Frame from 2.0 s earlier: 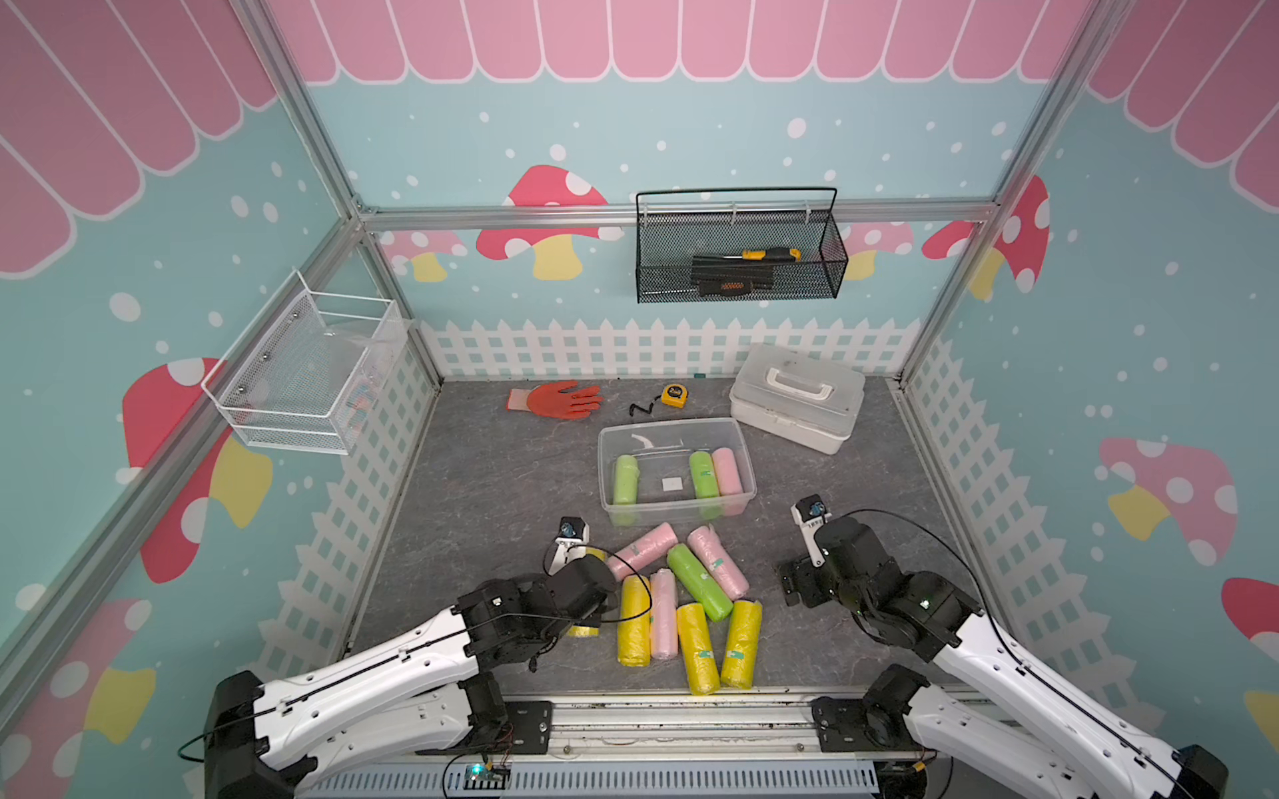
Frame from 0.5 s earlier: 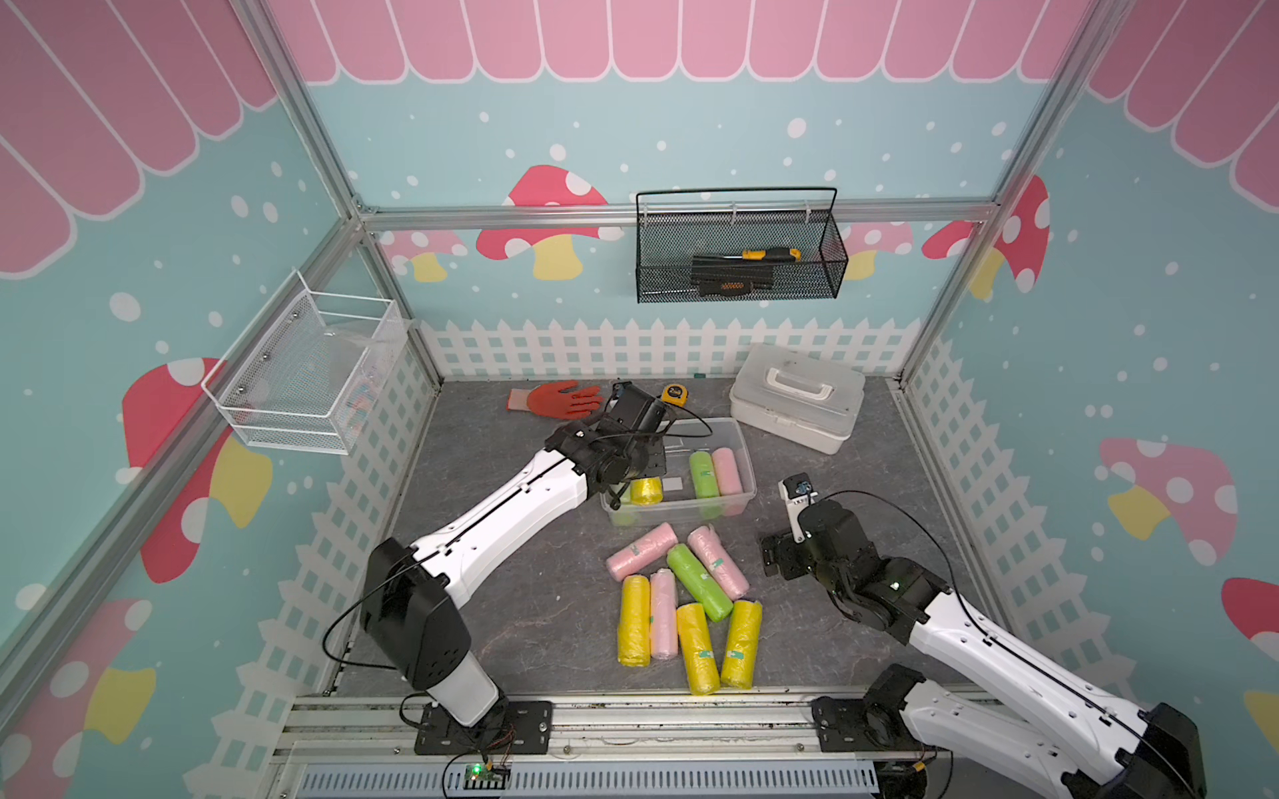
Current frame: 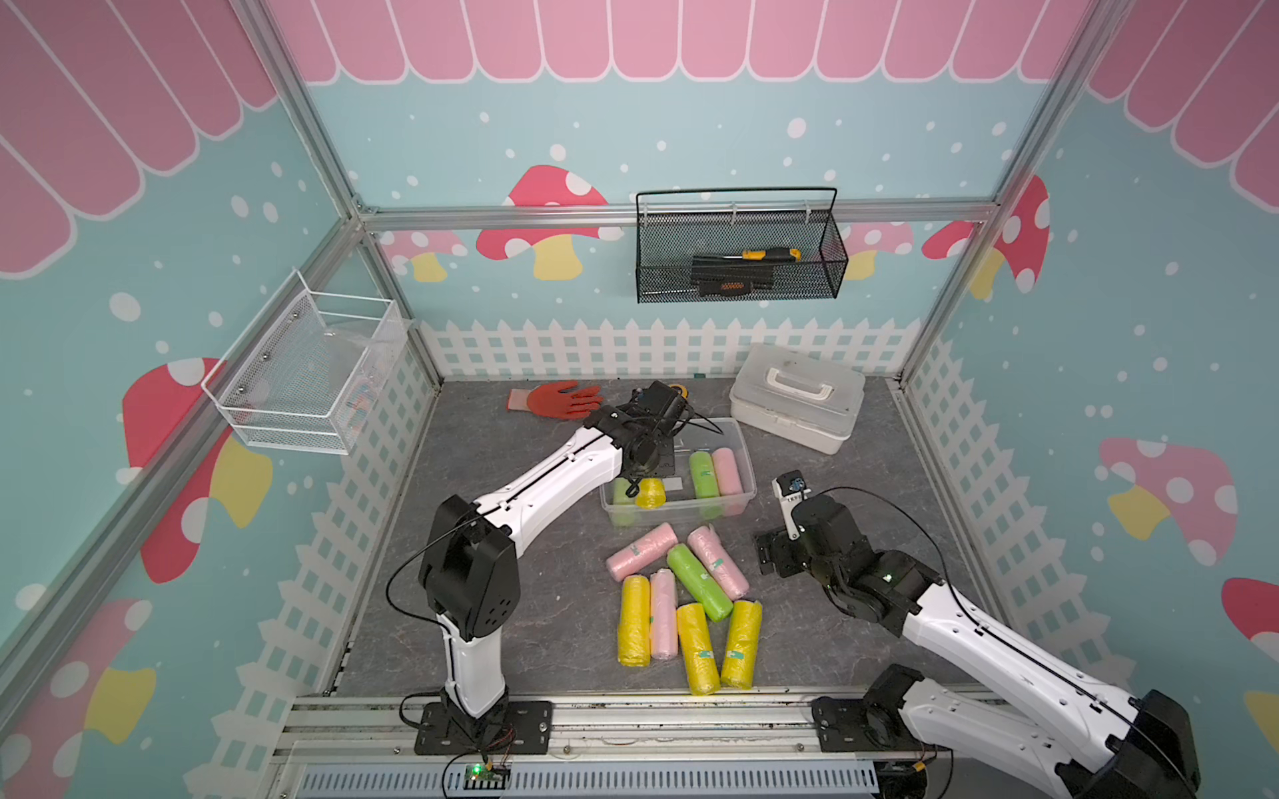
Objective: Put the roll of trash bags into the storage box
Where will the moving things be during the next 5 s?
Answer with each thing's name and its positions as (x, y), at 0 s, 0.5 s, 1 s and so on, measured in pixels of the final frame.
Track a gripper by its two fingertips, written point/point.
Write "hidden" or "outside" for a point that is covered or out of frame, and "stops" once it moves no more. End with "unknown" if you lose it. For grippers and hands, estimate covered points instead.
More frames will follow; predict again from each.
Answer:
yellow trash bag roll: (652, 473) (653, 475) (653, 474) (652, 472) (653, 481) (657, 483) (661, 483) (665, 483) (670, 483) stops
robot's left gripper: (642, 463)/(657, 462) (647, 471)/(661, 469) (646, 470)/(661, 469) (640, 462)/(654, 461) (645, 479)/(659, 478) (644, 478)/(668, 477) (636, 454)/(664, 454) (533, 496)/(582, 487) (508, 511)/(554, 500) (532, 499)/(584, 488) (530, 500)/(582, 489)
robot's right gripper: (752, 535)/(801, 519) (749, 536)/(798, 519) (748, 536)/(796, 519) (747, 537)/(795, 520) (747, 537)/(795, 519) (747, 538)/(795, 520) (747, 539)/(795, 521) (747, 539)/(795, 521) (747, 539)/(795, 521) (740, 541)/(787, 523) (726, 550)/(765, 532)

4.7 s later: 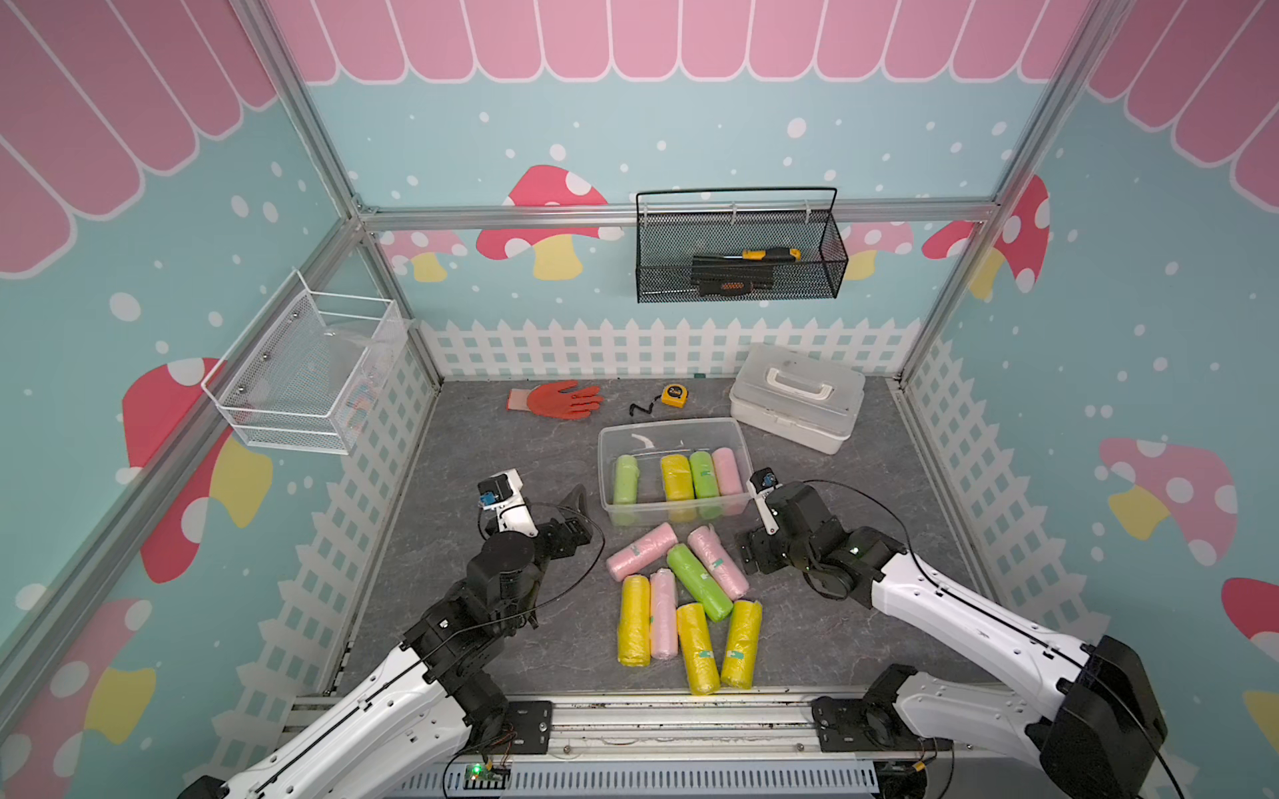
pink trash bag roll: (717, 561) (717, 561) (717, 561) (718, 561) (719, 561) (718, 560) (714, 554) (727, 548) (740, 541) (747, 545) (747, 573)
robot's right gripper: (735, 541)/(779, 523) (720, 556)/(758, 539) (709, 568)/(739, 552) (709, 573)/(732, 560) (721, 552)/(743, 540) (709, 565)/(728, 554) (704, 559)/(716, 552) (724, 557)/(734, 551) (747, 543)/(756, 538) (750, 538)/(756, 536) (729, 560)/(750, 551)

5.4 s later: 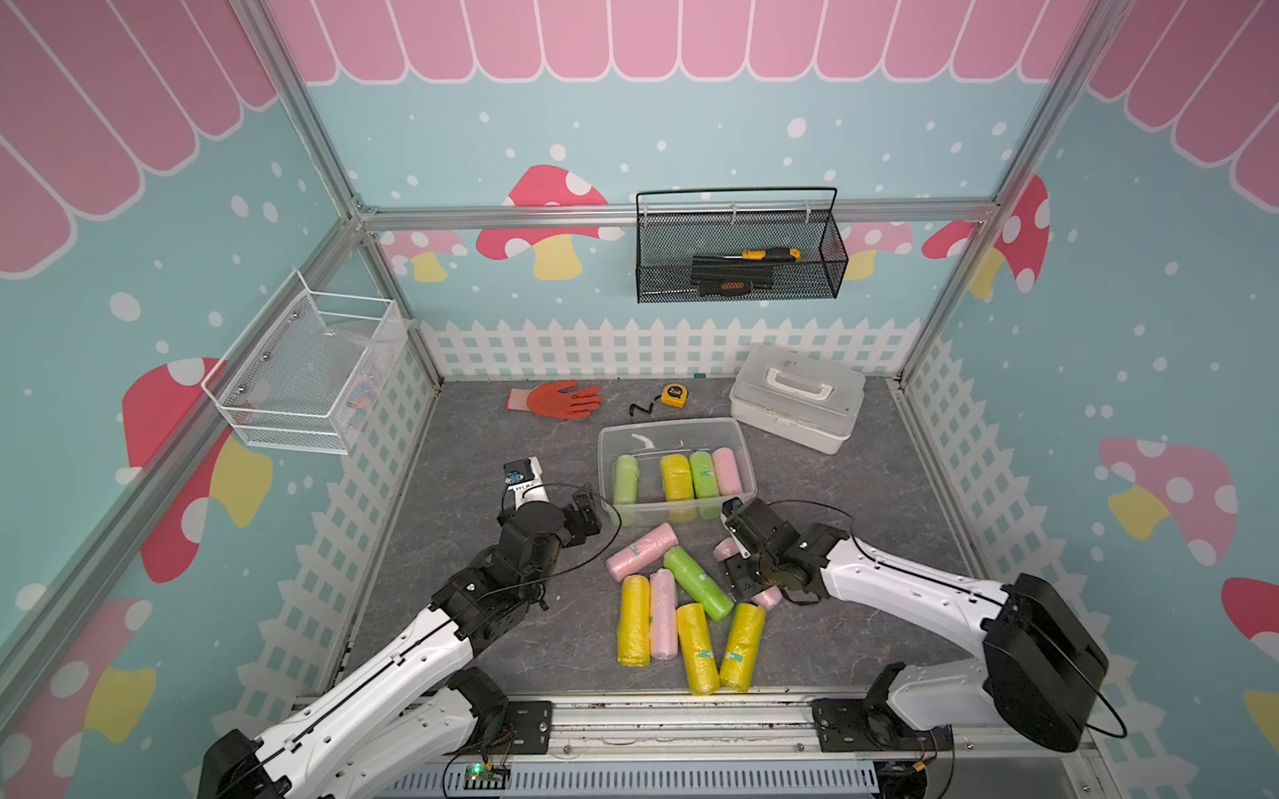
pink trash bag roll: (747, 573) (741, 575) (750, 565) (777, 551) (728, 509) (661, 464) (636, 469) (639, 479) stops
robot's right gripper: (725, 578)/(760, 560) (731, 580)/(747, 571) (738, 566)/(752, 559) (771, 551)/(786, 546) (747, 509)/(762, 505) (654, 462)/(668, 461) (626, 465)/(639, 465) (630, 477)/(643, 477) (634, 487)/(648, 487) (632, 479)/(662, 479) (685, 444)/(725, 436)

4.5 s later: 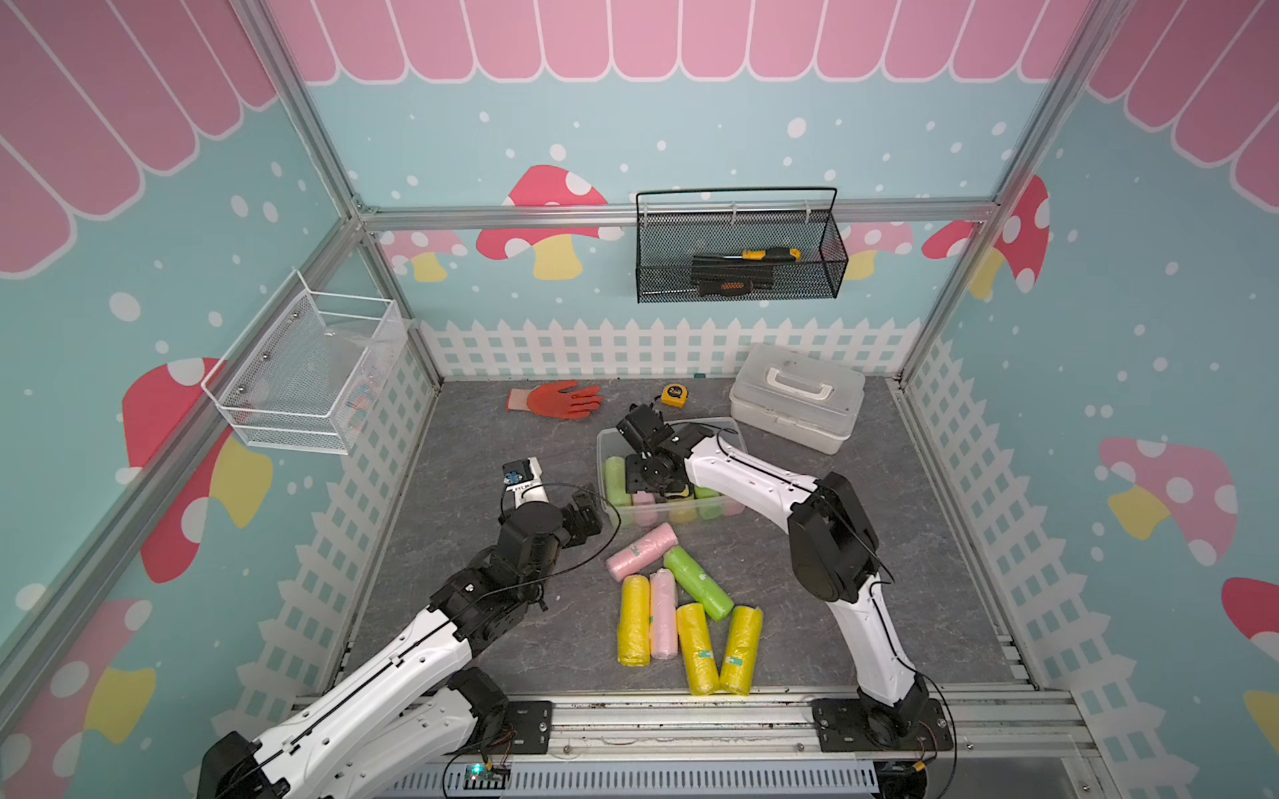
yellow trash bag roll with label: (741, 649) (741, 649) (741, 649) (741, 649) (741, 649) (741, 649) (741, 648) (741, 644) (735, 621) (708, 518) (684, 469)
robot's left gripper: (540, 500)/(592, 487) (540, 500)/(592, 488) (551, 496)/(603, 486) (609, 510)/(655, 511) (707, 556)/(749, 574) (719, 603)/(755, 628) (730, 634)/(763, 666) (736, 636)/(758, 657) (735, 618)/(752, 634) (703, 522)/(725, 530) (688, 453)/(706, 448)
robot's right gripper: (632, 479)/(662, 479) (685, 444)/(725, 436) (759, 491)/(806, 482) (806, 491)/(863, 488) (815, 487)/(875, 487) stops

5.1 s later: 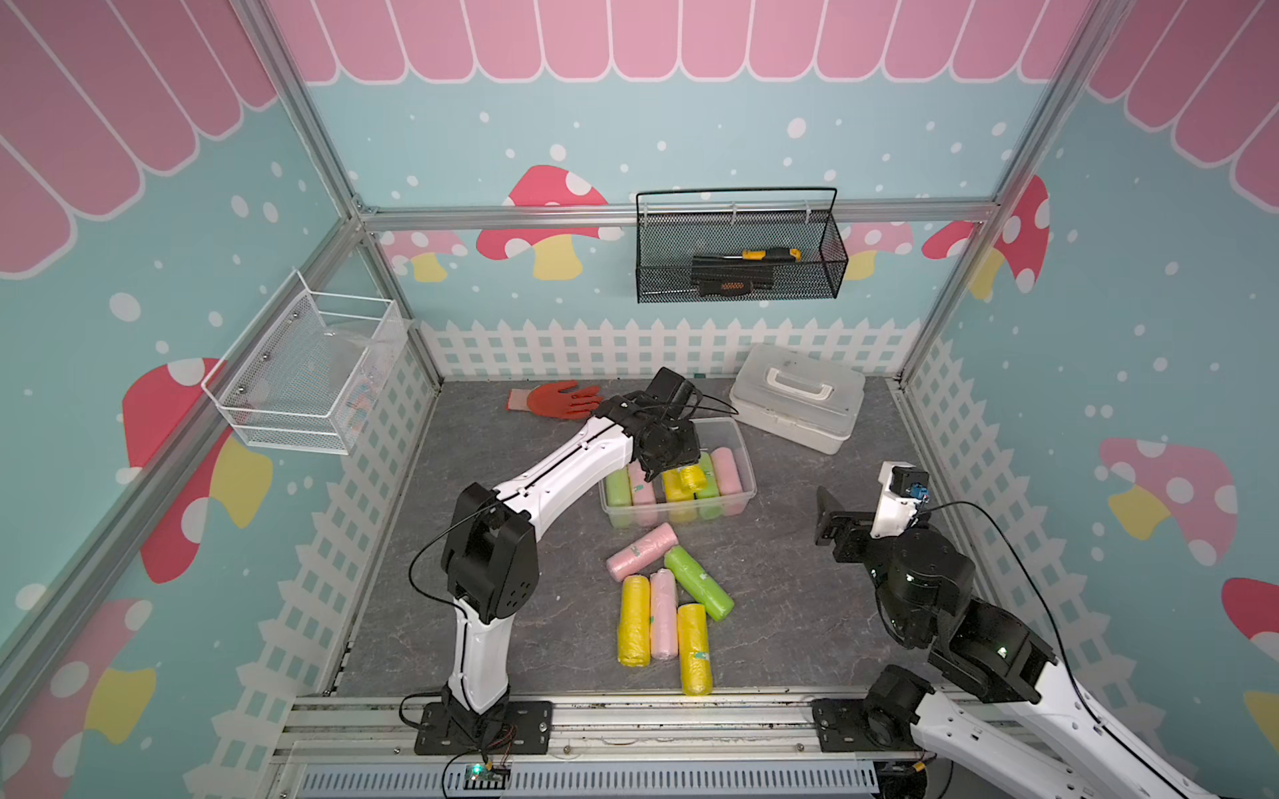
yellow trash bag roll with label: (679, 463) (671, 468) (663, 473) (662, 478) stops
robot's left gripper: (678, 458)/(696, 454) (670, 477)/(687, 473) (656, 476)/(673, 471) (650, 476)/(667, 474) (655, 477)/(673, 479) (653, 481)/(670, 482) (655, 488)/(672, 488) (654, 485)/(671, 488) (650, 467)/(678, 470) (660, 476)/(670, 476) (658, 479)/(668, 479)

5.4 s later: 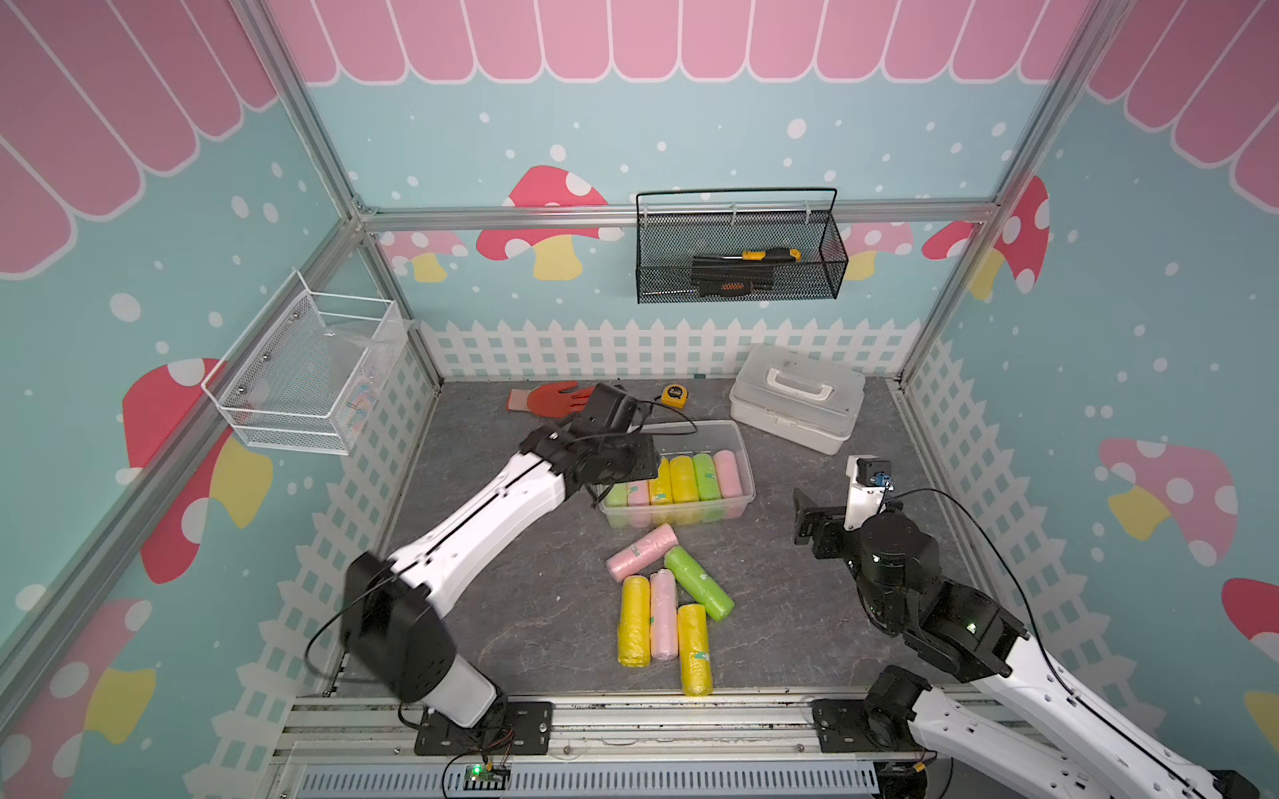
yellow trash bag roll with label: (693, 649) (693, 649) (693, 649) (693, 649) (693, 649) (691, 652) (693, 654) (703, 656) (709, 624) (714, 557) (717, 503)
robot's left gripper: (632, 464)/(659, 460) (548, 501)/(591, 487) stops
robot's right gripper: (795, 491)/(855, 488) (760, 491)/(817, 478) (729, 530)/(780, 511) (741, 616)/(782, 588) (701, 651)/(734, 612) (681, 660)/(713, 616) (675, 672)/(704, 627) (687, 656)/(702, 633) (698, 640)/(710, 623) (729, 577)/(744, 562) (708, 484)/(726, 471)

